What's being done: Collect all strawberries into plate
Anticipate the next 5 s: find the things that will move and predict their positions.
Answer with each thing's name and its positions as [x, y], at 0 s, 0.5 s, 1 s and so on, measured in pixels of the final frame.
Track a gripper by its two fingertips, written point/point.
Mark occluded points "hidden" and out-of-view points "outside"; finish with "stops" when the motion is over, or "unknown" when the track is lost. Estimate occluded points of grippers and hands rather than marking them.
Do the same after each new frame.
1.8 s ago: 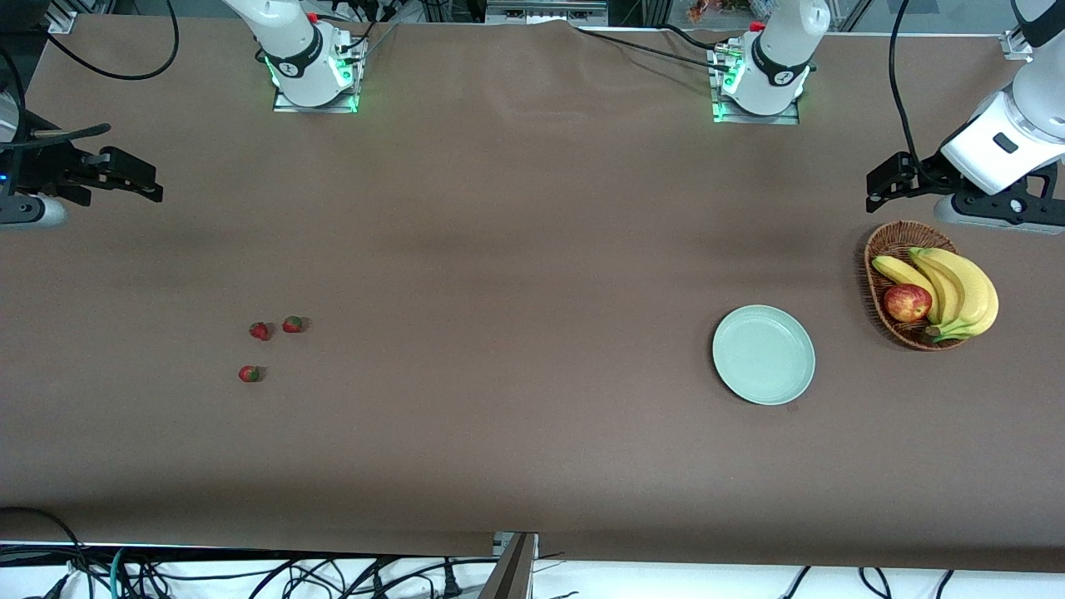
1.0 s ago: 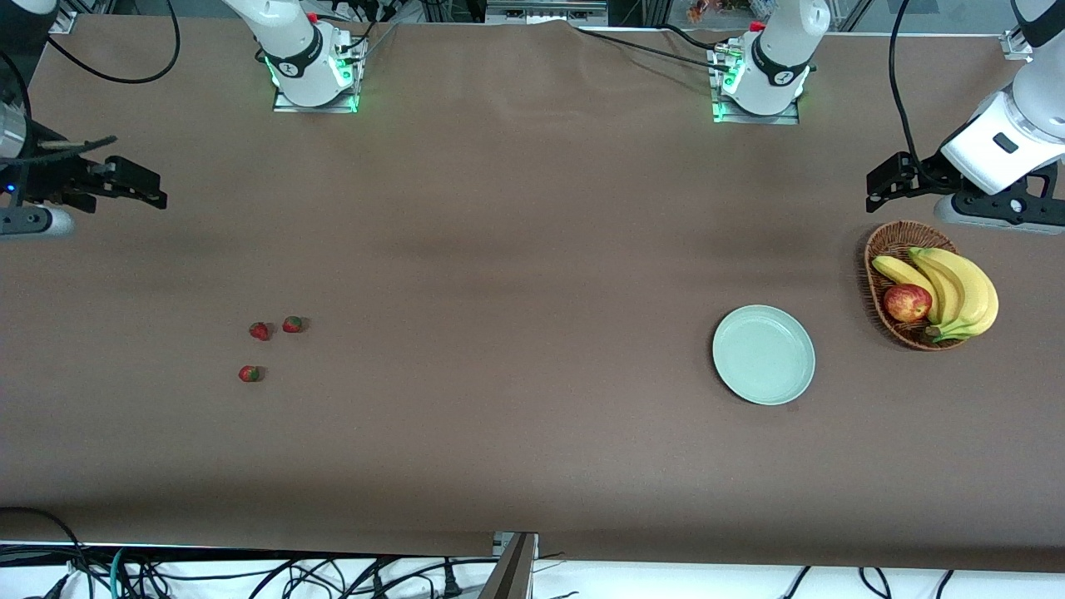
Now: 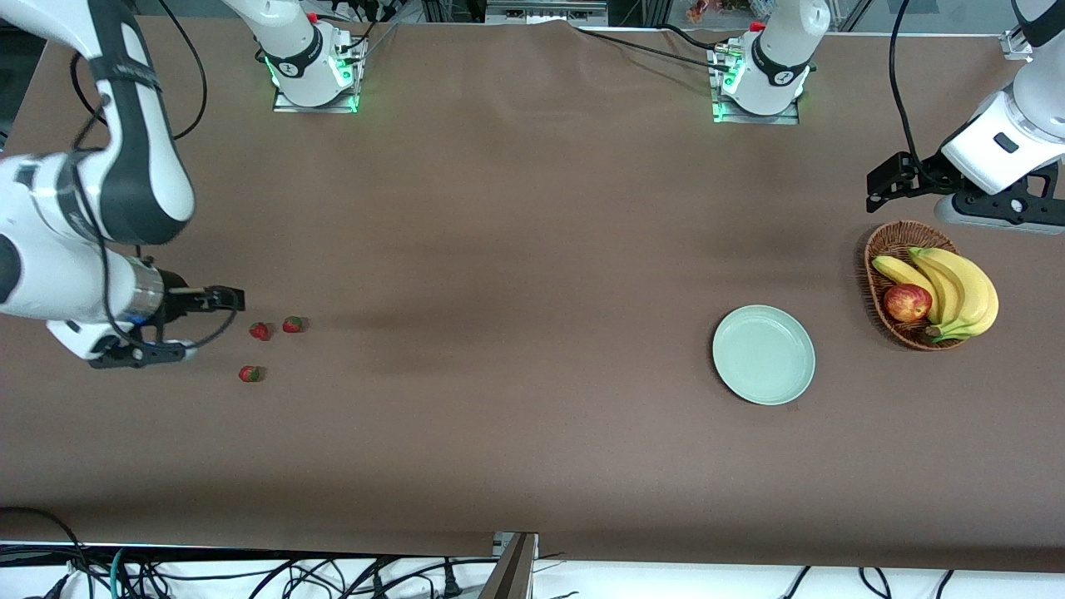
red strawberry: [293, 324] hidden hidden hidden hidden hidden hidden [546, 311] [560, 307] stops
robot's left gripper: [870, 207]/[938, 214] [870, 207]/[938, 214] [870, 207]/[937, 214] [870, 207]/[937, 214] [870, 207]/[937, 214] [870, 206]/[937, 213] [870, 206]/[937, 213] [870, 206]/[937, 213] [870, 206]/[937, 213] [867, 209]/[934, 216] [816, 221]/[873, 231]
robot's right gripper: [185, 309]/[238, 305] [243, 342]/[290, 337] [263, 339]/[306, 334] [269, 330]/[311, 325] [283, 327]/[304, 324] [293, 336]/[310, 333] [414, 331]/[432, 332] [539, 312]/[555, 315] [554, 303]/[572, 305] [496, 323]/[540, 330] [332, 345]/[380, 350]

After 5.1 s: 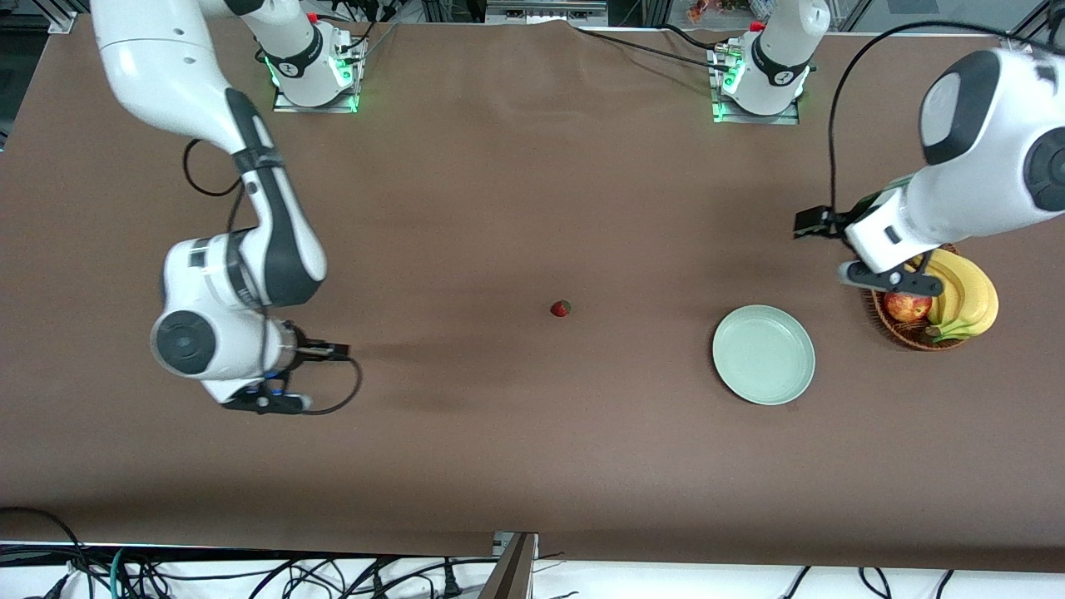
red strawberry: [561, 308] [561, 308] hidden hidden hidden hidden hidden hidden hidden hidden [761, 351]
red strawberry: hidden [260, 331] [260, 331] hidden hidden [263, 333] [339, 333] [415, 334] [476, 332] [507, 326] [538, 319]
robot's left gripper: [798, 233]/[852, 243] [652, 267]/[696, 286] [564, 284]/[606, 297] [551, 304]/[588, 317] [554, 311]/[577, 317] [555, 310]/[568, 313] [558, 315]/[572, 318] [659, 316]/[675, 322] [756, 347]/[770, 357] [756, 351]/[777, 366] [752, 338]/[795, 360]
robot's right gripper: [290, 348]/[339, 352] [233, 345]/[281, 343] [230, 345]/[275, 341] [235, 339]/[278, 333] [234, 333]/[276, 326] [246, 331]/[262, 328] [278, 342]/[292, 340] [383, 337]/[397, 339] [494, 321]/[507, 326] [542, 309]/[556, 315] [510, 324]/[549, 339]

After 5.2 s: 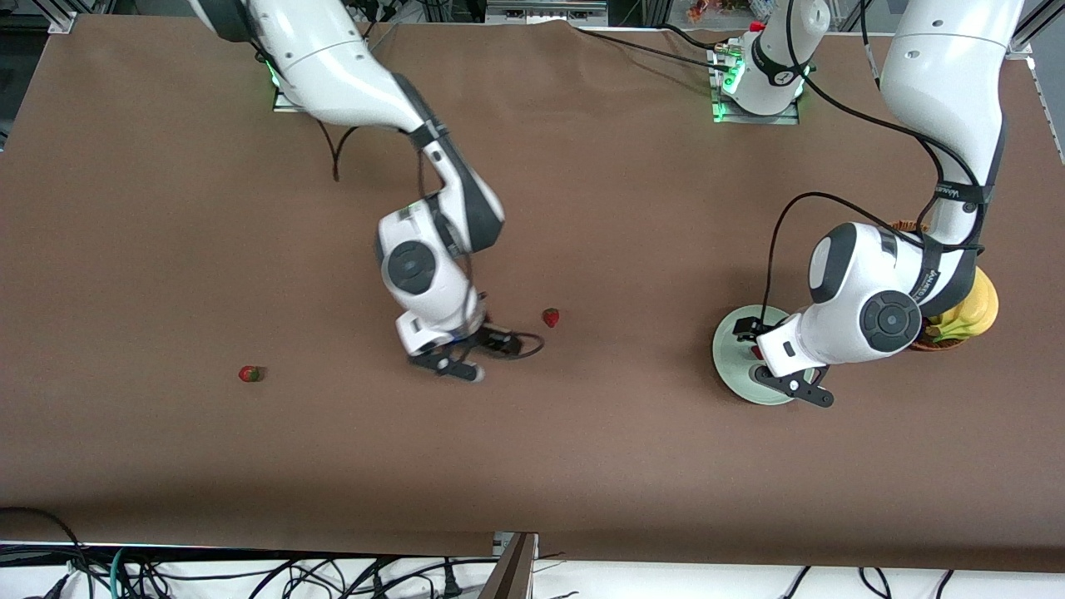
red strawberry: [250, 374] hidden hidden hidden hidden hidden hidden hidden hidden [540, 315] [541, 316]
robot's left gripper: [743, 335]/[788, 353] [637, 329]/[684, 322] [557, 332]/[597, 316] [542, 323]/[579, 308] [557, 322]/[570, 317] [562, 326]/[570, 323] [630, 350]/[639, 347] [710, 368]/[719, 369] [758, 367]/[769, 371] [745, 362]/[786, 377] [713, 358]/[759, 370]
robot's right gripper: [468, 342]/[510, 354] [321, 374]/[367, 374] [228, 377]/[273, 369] [227, 374]/[271, 367] [225, 376]/[269, 368] [238, 373]/[257, 370] [273, 378]/[292, 375] [423, 347]/[441, 350] [519, 317]/[535, 322] [520, 320]/[550, 328] [418, 350]/[465, 354]

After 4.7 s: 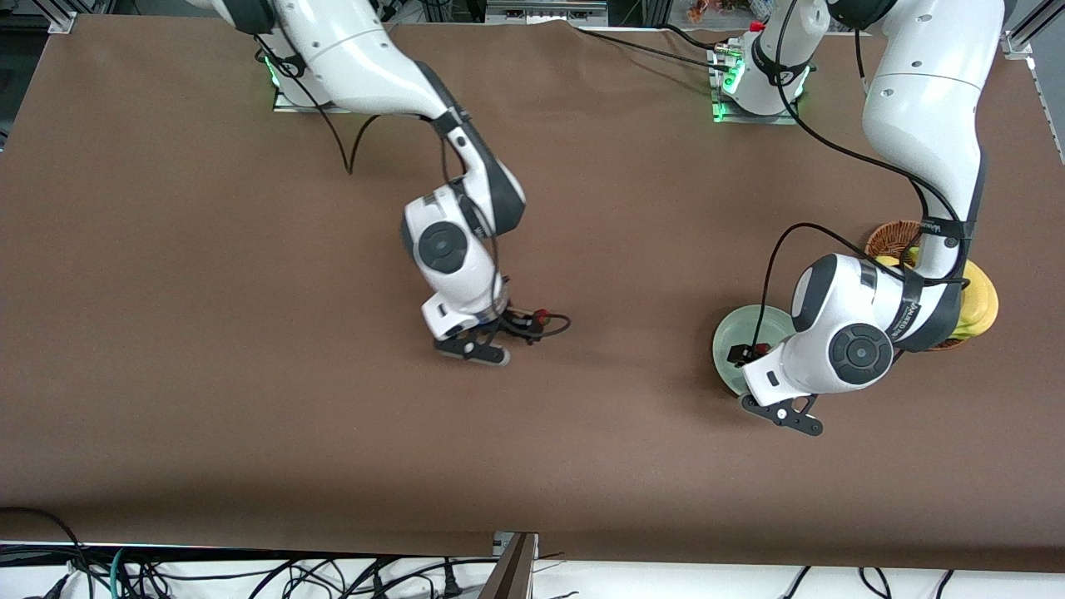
robot's left gripper: [741, 361]/[787, 378] [680, 351]/[726, 358] [565, 326]/[609, 316] [535, 331]/[571, 310] [533, 324]/[566, 305] [535, 317]/[557, 305] [540, 318]/[553, 311] [603, 322]/[618, 316] [712, 326]/[729, 324] [747, 345]/[764, 348] [736, 347]/[773, 355]
robot's right gripper: [488, 331]/[529, 340] [364, 352]/[412, 353] [244, 334]/[298, 331] [138, 290]/[202, 287] [105, 235]/[174, 231] [92, 211]/[160, 207] [102, 213]/[168, 210] stops

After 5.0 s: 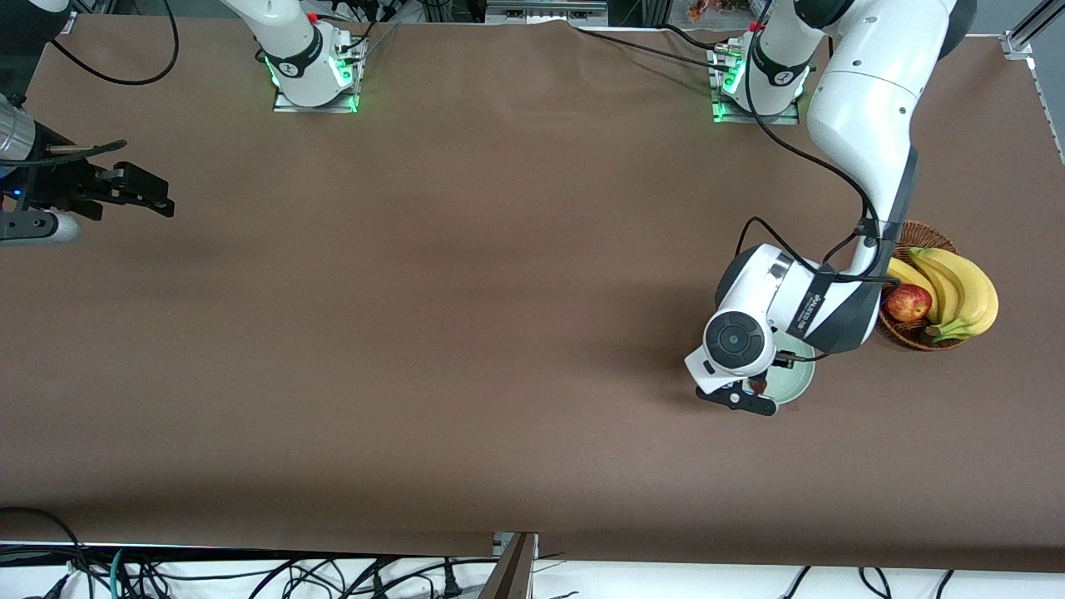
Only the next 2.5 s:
robot's left gripper: [736, 347]/[773, 355] [735, 348]/[788, 357] [810, 282]/[878, 285] [844, 242]/[910, 251] [879, 214]/[948, 223] [860, 208]/[929, 214]

